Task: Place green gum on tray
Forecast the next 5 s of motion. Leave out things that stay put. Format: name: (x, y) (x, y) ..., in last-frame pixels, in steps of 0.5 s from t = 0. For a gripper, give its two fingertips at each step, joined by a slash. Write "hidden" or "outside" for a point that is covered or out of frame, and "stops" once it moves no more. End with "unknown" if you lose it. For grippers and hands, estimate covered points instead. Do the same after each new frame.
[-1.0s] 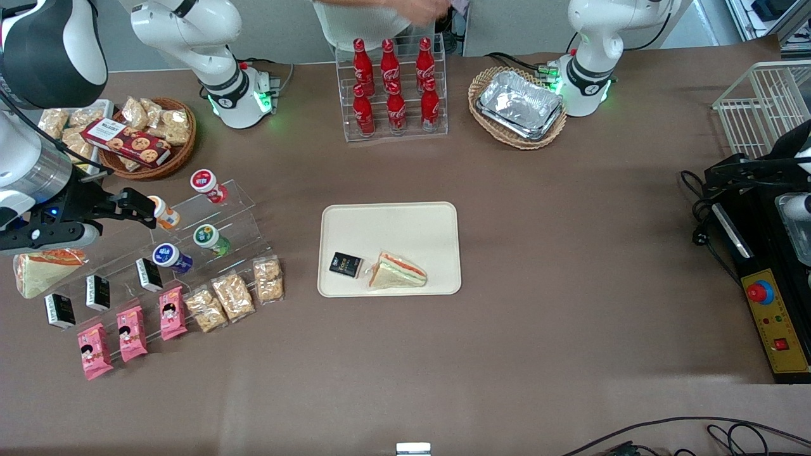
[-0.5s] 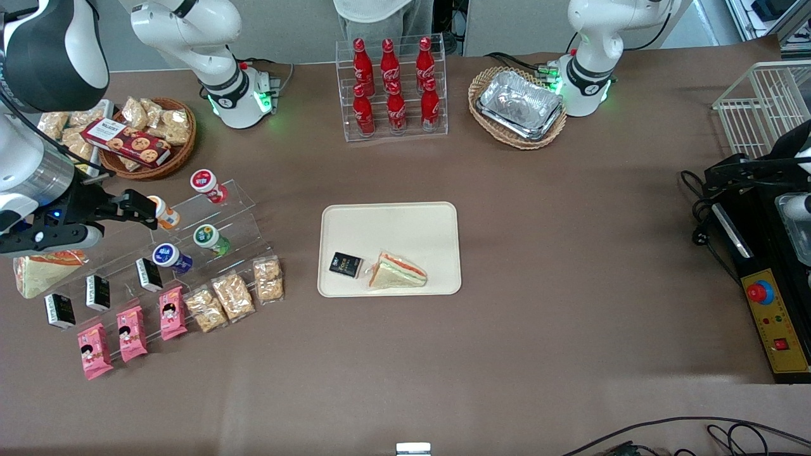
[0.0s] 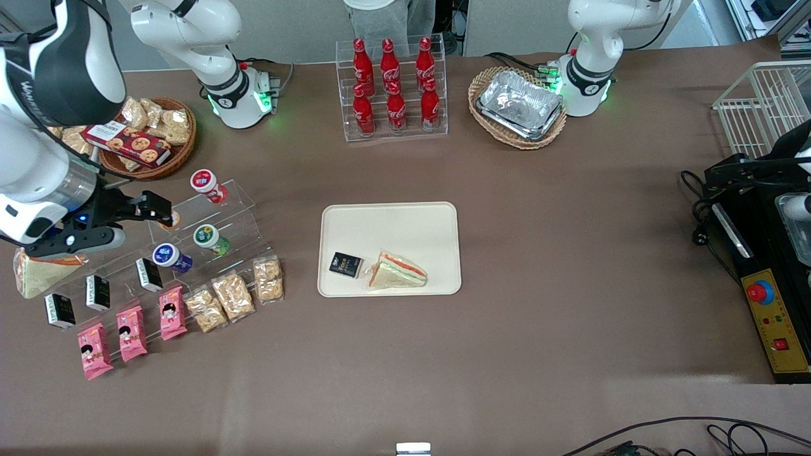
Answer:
green gum bottle: (212, 238) (212, 238) (212, 238) (212, 238) (212, 238) (211, 238) (193, 228) (193, 216) (244, 193) (302, 190) (340, 201)
gripper: (125, 232)/(170, 223) (151, 226)/(193, 217) (176, 235)/(213, 226) (187, 242)/(223, 234) (194, 243)/(228, 236) (203, 244)/(224, 240) (191, 244)/(212, 239) (159, 208)/(184, 203) (209, 185)/(235, 185) (293, 183)/(316, 187) (333, 198)/(353, 202)

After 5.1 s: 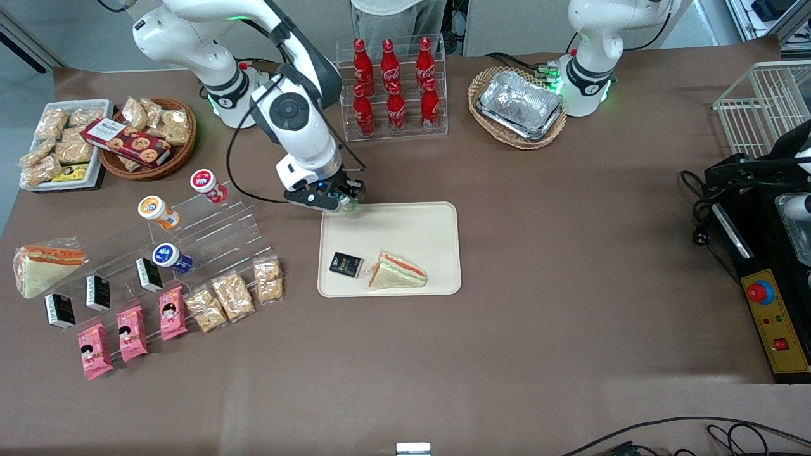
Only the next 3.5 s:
gripper: (336, 197)/(355, 201) (339, 203)/(357, 207) (339, 211)/(357, 216) (329, 213)/(358, 220) (329, 215)/(358, 223) (319, 200)/(351, 209) (298, 158)/(338, 164) (223, 170)/(269, 164)

